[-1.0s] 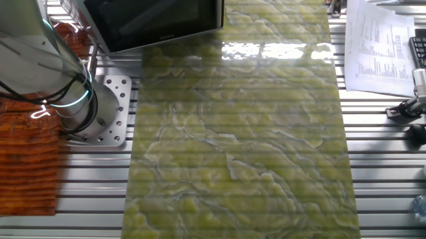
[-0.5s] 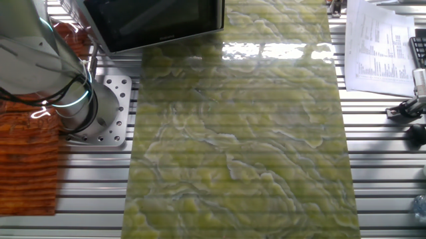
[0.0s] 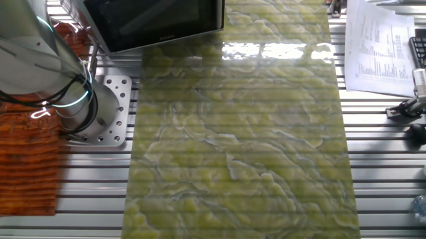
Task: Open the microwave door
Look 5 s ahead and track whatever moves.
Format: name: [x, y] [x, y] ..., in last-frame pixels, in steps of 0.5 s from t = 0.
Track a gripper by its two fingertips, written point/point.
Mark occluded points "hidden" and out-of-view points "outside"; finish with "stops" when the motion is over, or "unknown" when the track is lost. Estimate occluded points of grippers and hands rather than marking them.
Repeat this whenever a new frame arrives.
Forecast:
black two-finger gripper: outside outside outside outside outside outside outside outside [227, 7]/[228, 7] [230, 17]/[231, 18] [232, 18]/[233, 19]

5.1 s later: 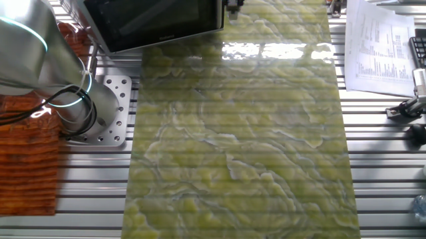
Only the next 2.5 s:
black two-finger gripper: [232, 17]/[234, 19] [258, 12]/[260, 13] [259, 18]/[261, 19] [260, 17]/[262, 18] [269, 30]/[272, 30] [279, 49]/[291, 50]

